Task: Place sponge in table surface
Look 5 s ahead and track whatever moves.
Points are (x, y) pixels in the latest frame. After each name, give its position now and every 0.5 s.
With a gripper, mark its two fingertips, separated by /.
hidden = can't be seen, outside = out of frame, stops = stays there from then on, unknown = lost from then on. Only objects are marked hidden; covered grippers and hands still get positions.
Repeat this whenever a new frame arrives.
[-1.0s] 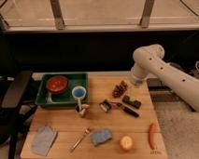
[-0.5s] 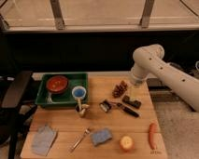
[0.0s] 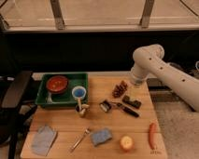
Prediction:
robot's right gripper: (131, 100)/(128, 82) (131, 100)/(128, 82) (131, 100)/(128, 82) (131, 100)/(128, 82) (134, 112)/(125, 92) (131, 130)/(115, 109) (130, 130)/(114, 110) (116, 134)/(98, 116) (105, 141)/(88, 124) (110, 142)/(96, 125) (113, 141)/(106, 128)

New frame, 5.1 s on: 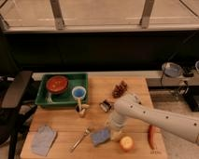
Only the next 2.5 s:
blue sponge: (101, 137) (102, 137) (104, 128) (103, 124) (104, 127) (107, 127)
robot's right gripper: (112, 140)/(106, 129) (110, 135)/(109, 133) (112, 124)/(111, 122) (111, 118)/(110, 117) (111, 124)/(110, 122) (118, 130)/(112, 118)

